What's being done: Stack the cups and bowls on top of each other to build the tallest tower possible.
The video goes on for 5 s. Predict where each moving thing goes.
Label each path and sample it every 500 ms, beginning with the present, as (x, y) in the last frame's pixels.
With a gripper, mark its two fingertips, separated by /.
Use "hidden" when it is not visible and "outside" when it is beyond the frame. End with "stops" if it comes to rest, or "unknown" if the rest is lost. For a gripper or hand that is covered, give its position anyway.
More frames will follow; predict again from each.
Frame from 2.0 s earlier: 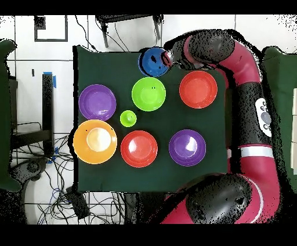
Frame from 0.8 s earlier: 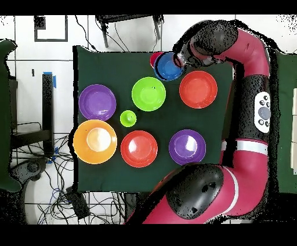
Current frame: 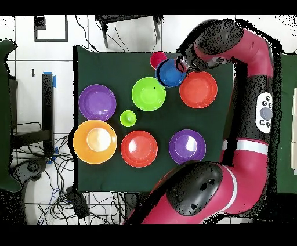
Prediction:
blue bowl: (172, 73) (171, 74) (166, 70) (162, 66) (161, 60) (159, 56) (158, 49) (152, 45) (149, 42) (148, 39) (150, 38)
gripper: (179, 67)/(179, 67) (179, 70)/(179, 70) (174, 67)/(174, 67) (168, 62)/(168, 62) (168, 58)/(168, 58) (168, 53)/(168, 53) (166, 47)/(166, 47) (160, 43)/(160, 43) (156, 40)/(156, 40) (155, 36)/(155, 36) (157, 33)/(157, 33)

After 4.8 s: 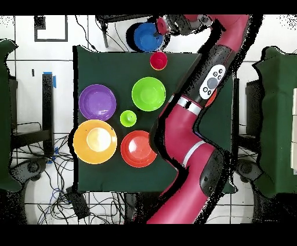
blue bowl: (148, 37) (152, 38) (157, 39) (161, 40) (161, 41) (160, 42) (159, 42) (162, 42) (163, 43) (161, 45) (160, 46)
gripper: (155, 35)/(155, 35) (158, 33)/(158, 33) (162, 35)/(162, 35) (167, 36)/(167, 36) (168, 37)/(168, 37) (167, 37)/(167, 37) (164, 37)/(164, 37) (167, 38)/(167, 38) (168, 38)/(168, 38) (167, 39)/(167, 39) (164, 41)/(164, 41)

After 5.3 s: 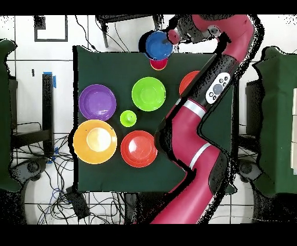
blue bowl: (160, 45) (160, 43) (161, 43) (163, 43) (165, 45) (168, 48) (170, 54) (169, 60) (166, 65) (159, 66) (148, 64)
gripper: (164, 41)/(164, 41) (166, 38)/(166, 38) (166, 37)/(166, 37) (168, 38)/(168, 38) (170, 39)/(170, 39) (173, 42)/(173, 42) (174, 47)/(174, 47) (172, 54)/(172, 54) (170, 59)/(170, 59) (160, 60)/(160, 60) (150, 57)/(150, 57)

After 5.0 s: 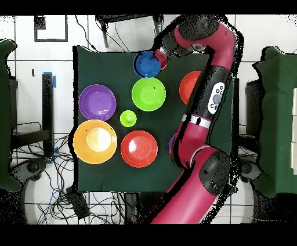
blue bowl: (148, 64) (150, 62) (156, 60) (159, 60) (162, 58) stops
gripper: (151, 57)/(151, 57) (154, 55)/(154, 55) (161, 54)/(161, 54) (163, 54)/(163, 54) (167, 52)/(167, 52) (168, 50)/(168, 50) (167, 50)/(167, 50) (165, 50)/(165, 50) (163, 51)/(164, 50) (162, 52)/(167, 46) (162, 51)/(167, 45)

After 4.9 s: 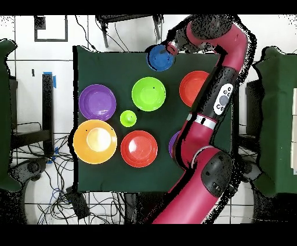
gripper: (162, 51)/(167, 45) (162, 49)/(167, 43) (167, 42)/(172, 34) (172, 32)/(179, 24) (175, 19)/(182, 11) (176, 24)/(184, 15) (189, 37)/(200, 30) (173, 44)/(183, 38) (166, 51)/(176, 44) (169, 52)/(180, 46) (179, 47)/(189, 44)

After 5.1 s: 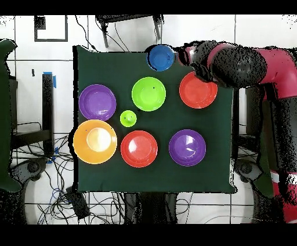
gripper: (183, 48)/(193, 45) (178, 56)/(188, 55) (161, 61)/(171, 61) (150, 61)/(160, 60) (154, 63)/(164, 64) (160, 69)/(170, 70) (165, 72)/(175, 73) (166, 73)/(175, 74) (159, 75)/(168, 76) (152, 75)/(161, 75) (153, 75)/(162, 76)

